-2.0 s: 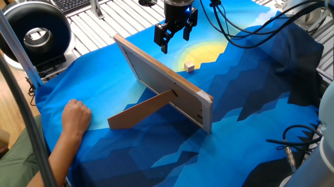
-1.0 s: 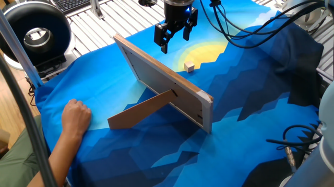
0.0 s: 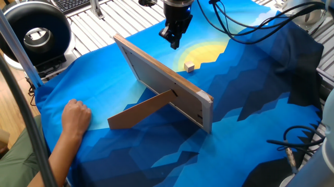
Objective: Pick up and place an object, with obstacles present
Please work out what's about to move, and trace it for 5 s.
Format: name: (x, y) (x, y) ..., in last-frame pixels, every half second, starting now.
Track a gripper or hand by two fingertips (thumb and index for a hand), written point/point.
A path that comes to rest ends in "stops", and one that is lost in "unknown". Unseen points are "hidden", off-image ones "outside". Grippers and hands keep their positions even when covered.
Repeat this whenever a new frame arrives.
gripper: (172, 47)/(173, 46) (175, 48)/(175, 47) (175, 50)/(175, 50) (181, 53)/(181, 53) (181, 54)/(187, 49) (188, 53)/(194, 47) (188, 55)/(194, 48) (184, 55)/(192, 50) (179, 58)/(188, 53) (179, 62)/(188, 57) (181, 66)/(189, 61)

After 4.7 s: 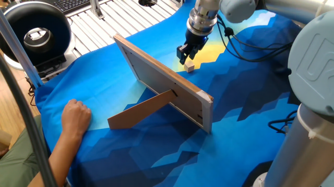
small wooden cube: (189, 66) (189, 66) (190, 66) (193, 57) (192, 48) (189, 40) (185, 35) (182, 29) (172, 25) (164, 18) (158, 13)
wooden picture frame with stand: (164, 88) (164, 88) (164, 88) (164, 88) (164, 88) (164, 88) (165, 87) (166, 86) (171, 81) (186, 70) (200, 60)
human hand: (69, 104)/(74, 101) (69, 104)/(74, 101) (69, 104)/(74, 101) (69, 104)/(74, 101) (78, 100)/(85, 95) (99, 95)/(108, 89) (135, 92)/(147, 85) (172, 89)/(186, 81) (191, 83)/(205, 75) (204, 72)/(218, 63) (216, 62)/(232, 53)
gripper: (179, 63)/(188, 59) (181, 67)/(190, 62) (185, 66)/(187, 65) (189, 59)/(190, 59) (190, 44)/(190, 43) (182, 39)/(182, 39) (178, 35)/(179, 35) (182, 27)/(182, 27) (169, 24)/(169, 24) (160, 19)/(160, 19) (154, 8)/(154, 8)

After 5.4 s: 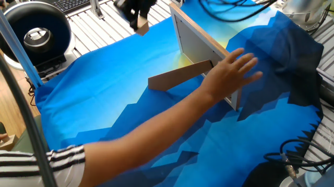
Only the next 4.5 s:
small wooden cube: (141, 26) (138, 37) (115, 71) (92, 106) (88, 113) (88, 112) hidden hidden (78, 104) (78, 104)
human hand: (217, 62)/(243, 50) (155, 97)/(164, 97) (128, 98)/(125, 105) (100, 99)/(87, 113) (96, 99)/(79, 115) (96, 100)/(79, 114) (78, 100)/(70, 106) (76, 99)/(73, 104) (73, 97)/(77, 101) (73, 96)/(78, 100)
gripper: (136, 24)/(136, 23) (130, 37)/(137, 31) (127, 43)/(139, 33) (129, 44)/(139, 35) (135, 36)/(135, 36) (150, 15)/(151, 15) outside (192, 2)/(193, 2) (193, 5)/(194, 4) (194, 5)/(195, 4)

